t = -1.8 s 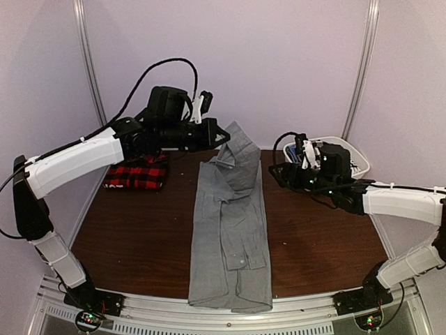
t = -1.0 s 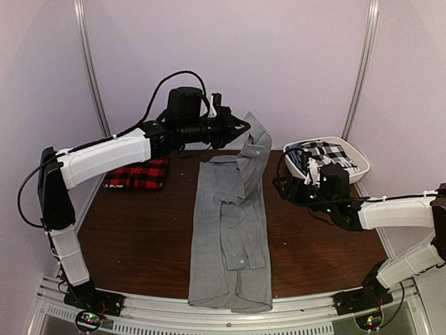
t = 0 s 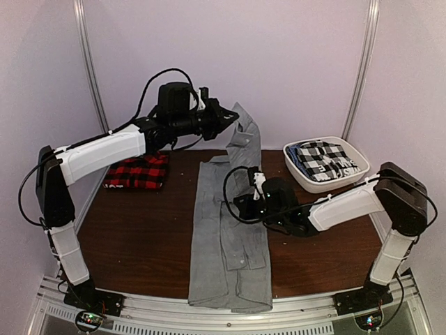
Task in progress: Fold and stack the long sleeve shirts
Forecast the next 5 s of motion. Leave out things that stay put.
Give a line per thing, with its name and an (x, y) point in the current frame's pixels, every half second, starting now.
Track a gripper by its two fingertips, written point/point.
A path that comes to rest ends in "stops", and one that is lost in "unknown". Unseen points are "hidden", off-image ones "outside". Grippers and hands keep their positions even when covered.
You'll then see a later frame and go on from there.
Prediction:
grey long sleeve shirt: (231, 224) (231, 225) (231, 225) (230, 228) (229, 233) stops
robot's left gripper: (237, 117)/(237, 117) (240, 109)/(240, 109) (238, 117)/(238, 117) (223, 133)/(223, 133) (199, 170)/(199, 170) (196, 218)/(196, 218) (163, 234)/(178, 225) (174, 238)/(190, 241) (178, 255)/(192, 261) (187, 254)/(187, 254) (212, 243)/(212, 243)
robot's right gripper: (234, 201)/(235, 201) (226, 198)/(226, 198) (246, 201)/(246, 201) (253, 209)/(255, 209) (252, 209)/(255, 208) (249, 207)/(254, 206) (241, 216)/(247, 214) (242, 215)/(248, 213) (251, 201)/(258, 199) (259, 192)/(266, 191) (263, 192)/(271, 191)

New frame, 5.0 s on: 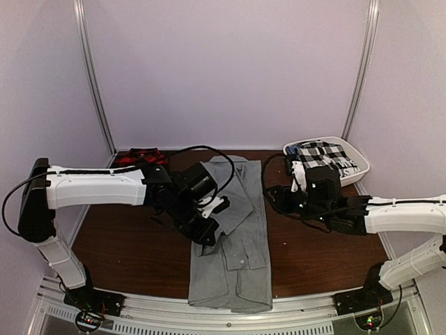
robot's left gripper: (214, 245)/(214, 245) (216, 258)/(225, 264) (199, 198)/(212, 200) (210, 174)/(222, 175) (219, 179)/(229, 180) (227, 176)/(228, 176) (221, 178)/(228, 178) (225, 183)/(225, 183) (224, 179)/(224, 179) (222, 172)/(222, 172) (216, 167)/(225, 167)
robot's right gripper: (264, 191)/(271, 191) (252, 206)/(258, 207) (249, 210)/(255, 212) (249, 213)/(256, 216) (248, 213)/(255, 217) (246, 207)/(251, 210) (247, 207)/(250, 209) (248, 208)/(249, 209) (250, 209)/(250, 209) (256, 201)/(256, 201) (257, 198)/(262, 201)

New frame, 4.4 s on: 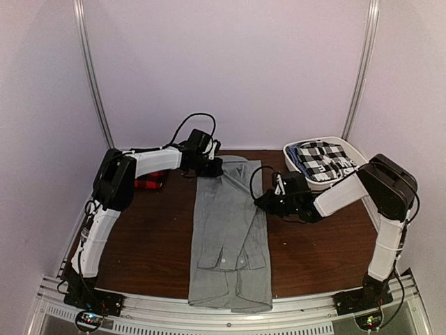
robot's left gripper: (222, 173)/(222, 173) (218, 168)/(225, 168) (213, 169)/(218, 168) (229, 173)/(230, 173) (227, 177)/(228, 177) (222, 168)/(227, 167) (209, 155)/(216, 154) (209, 222)/(217, 223) (203, 260)/(210, 260) (192, 274)/(199, 274) (190, 271)/(197, 271)
robot's right gripper: (256, 202)/(256, 202) (257, 198)/(260, 200) (260, 183)/(265, 185) (247, 192)/(250, 194) (248, 196)/(251, 198) (250, 193)/(253, 195) (250, 196)/(253, 197) (254, 232)/(257, 233) (257, 264)/(260, 264) (259, 290)/(262, 290) (245, 276)/(249, 275)

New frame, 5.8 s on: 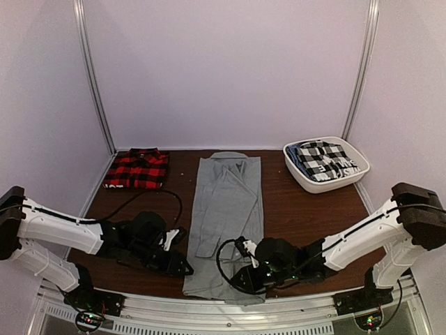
grey long sleeve shirt: (227, 230) (227, 230) (227, 230) (227, 230) (227, 230) (227, 230) (227, 230) (228, 227) (228, 223) (228, 221) (228, 219)
robot's left gripper: (185, 272)/(193, 272) (183, 269)/(192, 270) (178, 274)/(188, 274) (178, 278)/(189, 277) (184, 281)/(193, 280) (186, 283)/(190, 283) (183, 285)/(190, 285) (191, 277)/(191, 277) (198, 259)/(198, 259) (198, 255)/(198, 255) (199, 259)/(199, 259)
robot's right gripper: (231, 282)/(235, 281) (267, 240)/(278, 238) (272, 267)/(282, 267) (261, 286)/(269, 287) (257, 286)/(265, 287) (257, 287)/(263, 289) (254, 293)/(260, 295) (257, 288)/(258, 288) (250, 266)/(251, 266) stops

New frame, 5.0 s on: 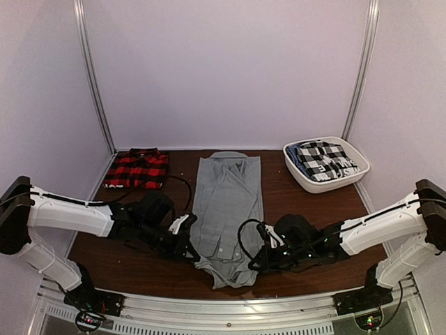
grey long sleeve shirt: (228, 219) (228, 225) (227, 225) (227, 230) (227, 230) (227, 230) (227, 230) (227, 230) (227, 230) (227, 226) (228, 215)
robot's left gripper: (199, 259)/(199, 259) (190, 269)/(197, 269) (175, 260)/(187, 260) (181, 254)/(191, 253) (191, 254)/(196, 253) (198, 253)/(200, 253) (197, 255)/(199, 254) (195, 258)/(201, 256) (199, 258)/(199, 258) (202, 249)/(202, 249) (205, 231)/(205, 231)
robot's right gripper: (249, 267)/(250, 267) (251, 273)/(262, 274) (259, 265)/(272, 268) (261, 258)/(273, 261) (257, 259)/(264, 261) (256, 257)/(259, 258) (256, 256)/(256, 256) (255, 257)/(257, 258) (255, 257)/(255, 257) (254, 247)/(254, 247) (254, 228)/(254, 228)

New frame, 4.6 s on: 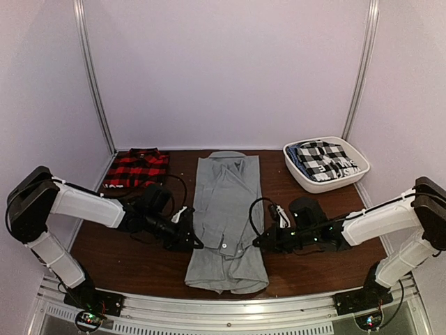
grey long sleeve shirt: (227, 225) (228, 214) (228, 218) (227, 223) (227, 219) (224, 198) stops
robot's left gripper: (202, 247)/(202, 247) (205, 231)/(205, 230) (198, 246)/(201, 243) (195, 256)/(201, 250) (200, 257)/(200, 257) (198, 219)/(198, 219) (198, 210)/(198, 210) (192, 213)/(199, 201) (180, 209)/(191, 202) (180, 235)/(192, 231) (188, 234)/(197, 231)
robot's right gripper: (253, 243)/(254, 243) (255, 225)/(255, 226) (257, 234)/(257, 234) (256, 237)/(256, 237) (255, 238)/(255, 238) (245, 207)/(245, 207) (250, 208)/(251, 209) (252, 198)/(261, 204) (253, 215)/(263, 218) (245, 236)/(255, 237) (246, 242)/(252, 242)

